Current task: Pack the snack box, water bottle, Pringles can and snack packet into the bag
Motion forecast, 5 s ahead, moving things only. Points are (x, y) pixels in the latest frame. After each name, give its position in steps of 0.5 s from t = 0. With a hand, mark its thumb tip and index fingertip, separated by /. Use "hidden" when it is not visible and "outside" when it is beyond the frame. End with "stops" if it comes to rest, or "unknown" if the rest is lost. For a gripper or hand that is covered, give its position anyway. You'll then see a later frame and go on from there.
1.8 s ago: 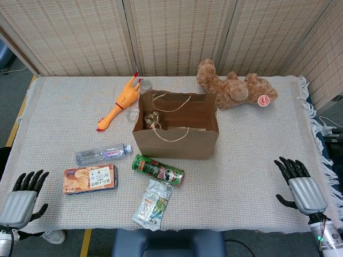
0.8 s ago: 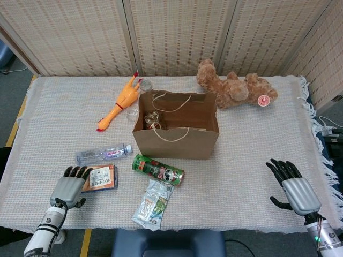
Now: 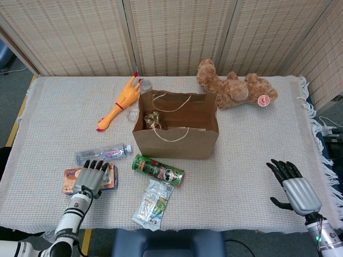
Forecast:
orange and blue snack box: (90, 179) (88, 177) (86, 176) (85, 172) (84, 171) (82, 171) (73, 159) (74, 121) (132, 121) (190, 126) (197, 127)
clear water bottle: (103, 154) (101, 154) (98, 152) (98, 149) stops
left robot hand: (100, 192)/(108, 164) (95, 188)/(102, 161) (87, 186)/(94, 160) (85, 182)/(91, 157) (83, 180)/(88, 156) (81, 180)/(84, 156) (70, 169)/(71, 144) (65, 138)/(64, 104) (115, 136)/(121, 97) (167, 138)/(181, 99) (175, 137)/(190, 102)

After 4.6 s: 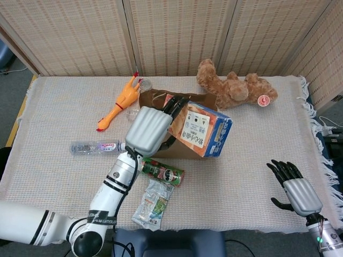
orange and blue snack box: (198, 126) (197, 127) (186, 125) (183, 126) (188, 123) (187, 127) stops
clear water bottle: (98, 148) (98, 148) (98, 148) (98, 148) (98, 148) (98, 148) (98, 148) (98, 148) (98, 148) (95, 146) (80, 126)
left robot hand: (174, 138)/(189, 100) (176, 137)/(190, 103) (173, 133)/(187, 99) (140, 118)/(147, 79) (80, 123)/(79, 86) (59, 161)/(62, 128) (77, 168)/(85, 140) (86, 163)/(96, 137) (91, 158)/(100, 134) (90, 154)/(96, 135) (74, 137)/(76, 118)

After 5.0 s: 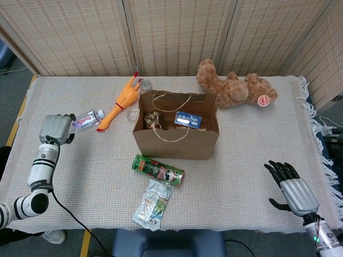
clear water bottle: (78, 124) (100, 95) (167, 106) (197, 121) (183, 129) (175, 133) stops
left robot hand: (73, 135)/(74, 116) (100, 109)/(97, 85) (159, 120)/(164, 93) (188, 133)/(193, 111) (182, 133)/(192, 97) (139, 107)/(140, 68) (84, 119)/(77, 81) (70, 165)/(67, 133) (82, 208)/(91, 183) (110, 208)/(128, 189) (129, 194)/(150, 177)

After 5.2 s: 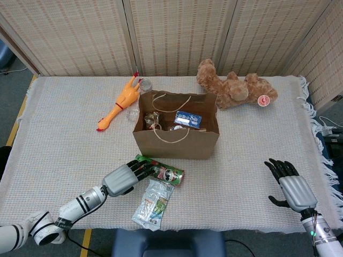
orange and blue snack box: (187, 126) (187, 126) (187, 126) (187, 126) (186, 126) (186, 124) (185, 128) (185, 128) hidden (192, 118) (185, 115)
clear water bottle: (175, 135) (175, 135) (175, 135) (175, 135) (174, 134) (168, 130) (168, 134) hidden hidden hidden hidden
green Pringles can: (158, 170) (158, 170) (158, 169) (155, 169) (130, 155) (89, 118) (109, 109) (155, 115) (168, 120) (174, 121) hidden
brown paper bag: (176, 126) (176, 126) (176, 126) (176, 126) (177, 125) (173, 127) (173, 126) (174, 126) (173, 127) (171, 122) (168, 122)
left robot hand: (133, 188)/(155, 171) (145, 185)/(166, 169) (150, 181)/(171, 166) (151, 179)/(169, 164) (128, 164)/(145, 148) (86, 130)/(98, 107) (107, 122)/(118, 98) (157, 128)/(174, 110) (174, 134)/(187, 117) (178, 130)/(193, 113) (122, 111)/(139, 81)

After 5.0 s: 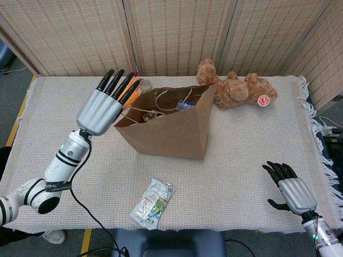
orange and blue snack box: (185, 115) (169, 147) (174, 145) stops
silver and green snack packet: (153, 204) (148, 209) stops
brown paper bag: (168, 122) (154, 140) stops
gold foil package: (152, 118) (145, 124) stops
left robot hand: (122, 111)/(139, 81) (78, 120)/(85, 89) (72, 135)/(80, 105) (62, 148)/(70, 121) (62, 181)/(74, 163) (75, 220)/(96, 212) (96, 229)/(116, 226) (115, 234)/(135, 233) (131, 233)/(150, 232) (142, 228)/(161, 226) (146, 228)/(165, 227)
right robot hand: (268, 200)/(263, 165) (266, 200)/(260, 166) (265, 200)/(260, 167) (266, 201)/(260, 167) (266, 200)/(260, 166) (266, 199)/(260, 165) (266, 199)/(261, 165) (265, 198)/(262, 163) (264, 197)/(262, 163) (266, 194)/(266, 160) (266, 191)/(269, 157)

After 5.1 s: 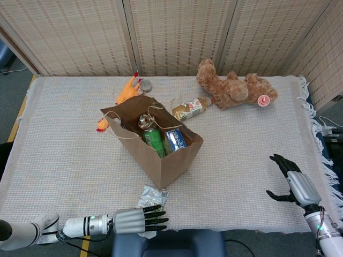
silver and green snack packet: (148, 211) (148, 211) (148, 211) (148, 211) (148, 211) (148, 211) (148, 211) (148, 214) (143, 213) (133, 206) (123, 198)
left robot hand: (147, 228)/(166, 227) (149, 226)/(168, 225) (150, 217)/(168, 215) (145, 211)/(164, 207) (139, 210)/(157, 205) (139, 218)/(157, 212) (141, 222)/(158, 218) (143, 225)/(156, 222) (142, 224)/(151, 223) (135, 218)/(143, 217) (128, 211)/(135, 209)

